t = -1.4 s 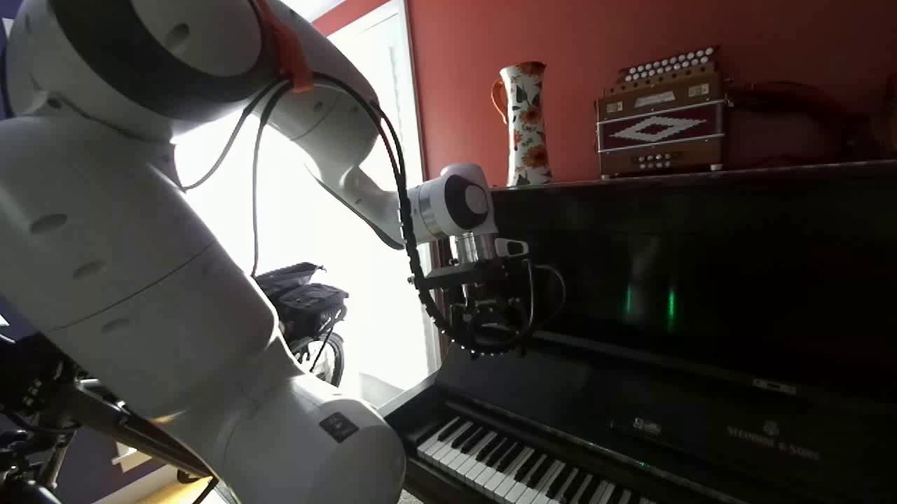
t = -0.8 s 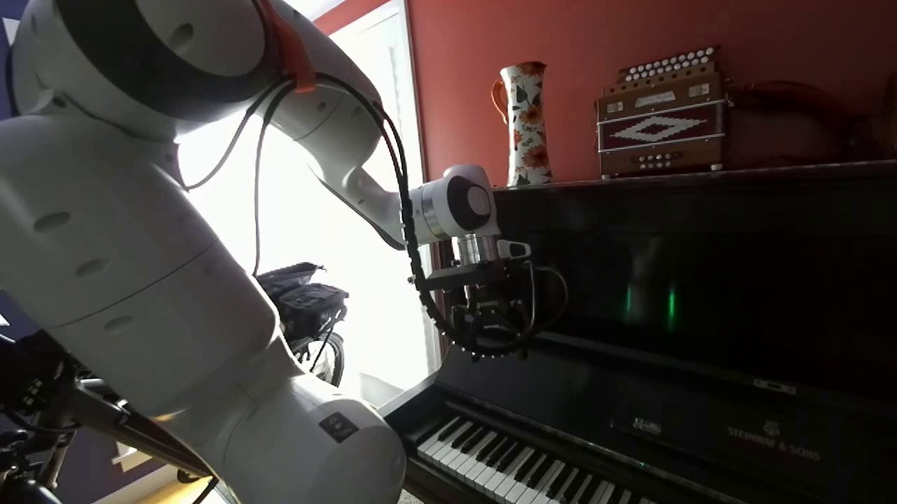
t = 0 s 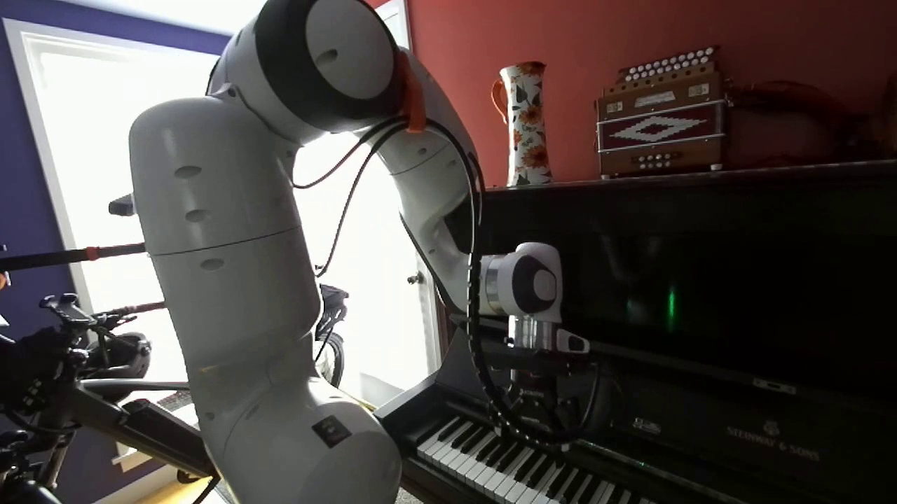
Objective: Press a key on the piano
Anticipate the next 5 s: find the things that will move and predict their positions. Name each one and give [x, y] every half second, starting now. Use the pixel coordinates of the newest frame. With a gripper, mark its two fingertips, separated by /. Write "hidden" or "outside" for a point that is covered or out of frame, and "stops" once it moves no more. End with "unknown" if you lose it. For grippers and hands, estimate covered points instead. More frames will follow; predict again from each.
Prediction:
gripper: [559, 466]/[507, 452] [565, 499]/[528, 485] outside outside outside outside outside outside outside outside outside

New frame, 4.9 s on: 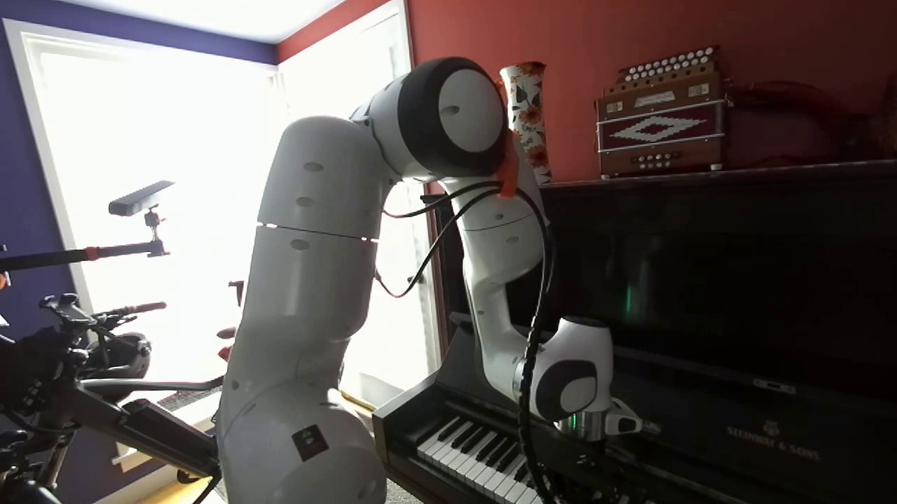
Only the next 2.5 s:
gripper: outside outside [590, 499]/[566, 487] [603, 467]/[554, 446] [606, 431]/[558, 414] [602, 405]/[556, 391]

